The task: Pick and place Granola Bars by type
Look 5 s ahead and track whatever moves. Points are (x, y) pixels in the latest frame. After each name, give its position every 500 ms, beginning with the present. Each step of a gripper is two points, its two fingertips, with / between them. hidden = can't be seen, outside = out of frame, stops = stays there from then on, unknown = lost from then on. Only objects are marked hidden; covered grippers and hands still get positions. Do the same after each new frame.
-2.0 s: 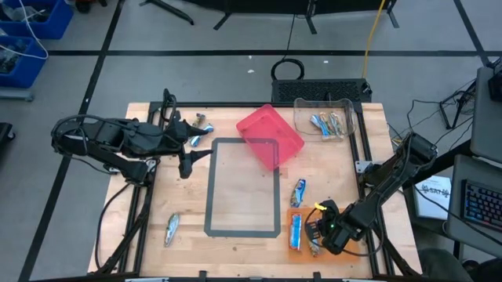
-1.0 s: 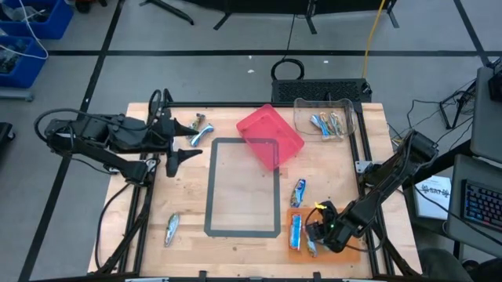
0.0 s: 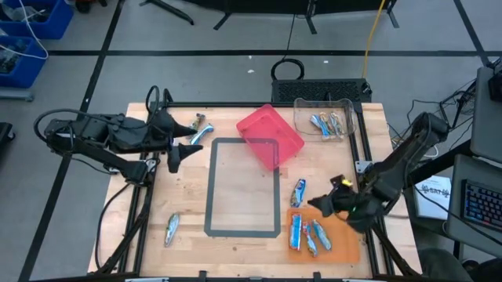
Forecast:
silver and blue granola bar: (172, 230) (172, 230) (172, 230) (172, 230) (172, 230) hidden hidden hidden (192, 210) (228, 180) (244, 158)
robot's left gripper: (199, 132)/(203, 146) (169, 155)/(181, 160) (160, 182)/(175, 185) (165, 201)/(180, 204) (167, 217)/(183, 219) (159, 231)/(174, 233) (163, 233)/(177, 234) (171, 234)/(173, 234) (192, 221)/(193, 222) (228, 187)/(229, 188) (261, 149)/(262, 151)
robot's right gripper: (308, 203)/(312, 201) (314, 178)/(313, 170) (322, 172)/(319, 160) (323, 183)/(318, 170) (322, 185)/(317, 171) (319, 187)/(314, 174) (320, 186)/(315, 173) (322, 184)/(316, 171) (321, 176)/(317, 163) (325, 159)/(323, 146) (310, 136)/(311, 122)

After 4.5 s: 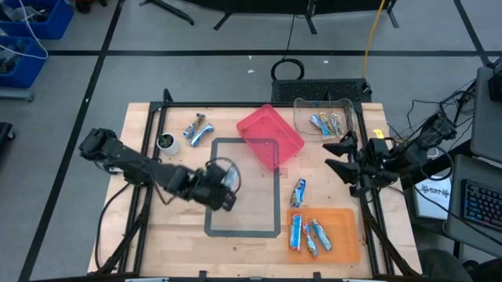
silver and blue granola bar: (228, 180) (244, 158) (260, 136) (267, 126) (270, 128) (281, 122) (297, 99) (308, 94) (315, 99) (315, 112) (311, 119)
robot's left gripper: (228, 187)/(229, 188) (261, 149)/(262, 151) (269, 134)/(269, 136) (270, 136)/(271, 137) (270, 134)/(271, 137) (258, 115)/(264, 128) (235, 105)/(245, 123) (232, 127)/(238, 146) (230, 127)/(237, 145) (230, 125)/(237, 143) (233, 128)/(239, 146)
robot's right gripper: (325, 159)/(323, 146) (310, 136)/(311, 122) (275, 134)/(279, 115) (258, 133)/(262, 118) (259, 128)/(259, 127) (270, 118)/(270, 118) (293, 86)/(293, 86) (300, 82)/(300, 82) (307, 88)/(307, 88) (305, 102)/(305, 102) (303, 115)/(303, 115)

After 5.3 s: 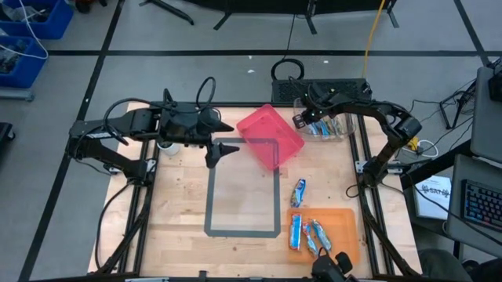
robot's right gripper: (303, 119)/(305, 119) (296, 104)/(302, 99) (291, 111)/(292, 100) (292, 151)/(286, 141) (302, 181)/(293, 172) (305, 195)/(297, 187) (303, 197)/(294, 190) (302, 195)/(293, 188) (302, 193)/(294, 186) (298, 188)/(297, 186) (294, 184)/(293, 183)

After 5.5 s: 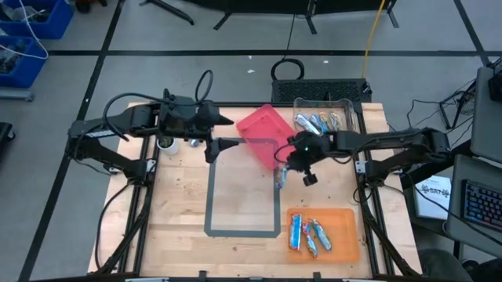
dark blue patterned granola bar: (283, 175) (259, 149) (254, 137) (249, 128) (242, 127) (241, 126) (242, 125) (242, 124) (242, 123) (242, 119) (242, 110)
robot's left gripper: (234, 123)/(239, 142) (233, 110)/(236, 131) (239, 113)/(238, 135) (240, 118)/(239, 133) (240, 117)/(239, 137) (240, 116)/(239, 135) (244, 112)/(243, 132) (247, 116)/(246, 130) (246, 120)/(246, 123) (246, 119)/(246, 122) (245, 110)/(245, 113)
robot's right gripper: (286, 169)/(285, 168) (265, 145)/(265, 143) (259, 133)/(260, 132) (252, 126)/(253, 125) (244, 127)/(244, 126) (243, 126)/(243, 125) (243, 126)/(243, 125) (242, 126)/(243, 125) (243, 126)/(243, 124) (243, 136)/(242, 126) (267, 136)/(269, 121)

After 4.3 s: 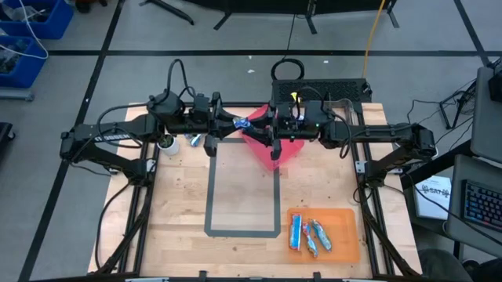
dark blue patterned granola bar: (242, 123) (242, 114) (242, 104) (252, 108) (261, 112) (258, 120) (252, 125) (251, 125) (255, 130) stops
robot's left gripper: (246, 121)/(246, 123) (246, 117)/(246, 119) (246, 102)/(246, 104) (253, 102)/(254, 103) (264, 111)/(265, 112) (263, 116)/(264, 117) (259, 120)/(260, 121) (256, 124)/(257, 124) (256, 119)/(262, 123) (255, 104)/(265, 110) (224, 91)/(233, 99)
robot's right gripper: (243, 130)/(243, 124) (256, 137)/(257, 123) (274, 158)/(273, 143) (287, 185)/(285, 170) (300, 199)/(297, 184) (296, 201)/(293, 185) (294, 198)/(292, 182) (293, 198)/(291, 182) (294, 199)/(291, 183) (294, 199)/(291, 183) (291, 192)/(288, 176)

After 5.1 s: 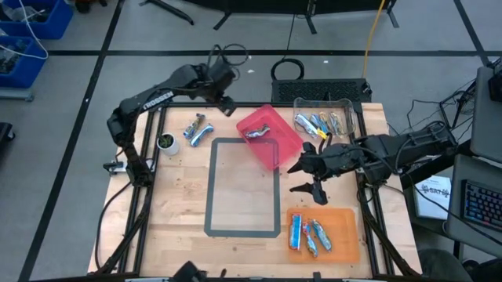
light blue granola bar: (202, 135) (202, 135) (202, 135) (202, 135) (202, 135) (202, 125) (204, 115) (212, 105) (219, 94) (226, 92) (237, 98)
robot's left gripper: (217, 94)/(227, 103) (196, 113)/(207, 125) (194, 129)/(203, 141) (192, 133)/(201, 145) (193, 137)/(200, 146) (198, 139)/(198, 139) (198, 125)/(198, 125) (211, 116)/(211, 116) (228, 100)/(228, 100) (233, 100)/(233, 100) (242, 114)/(242, 114)
robot's right gripper: (290, 190)/(287, 174) (288, 184)/(286, 168) (288, 184)/(286, 168) (288, 184)/(286, 168) (285, 183)/(283, 167) (283, 177)/(282, 160) (274, 149)/(276, 134) (273, 129)/(274, 115) (275, 107)/(276, 94) (262, 108)/(261, 94) (251, 104)/(251, 89)

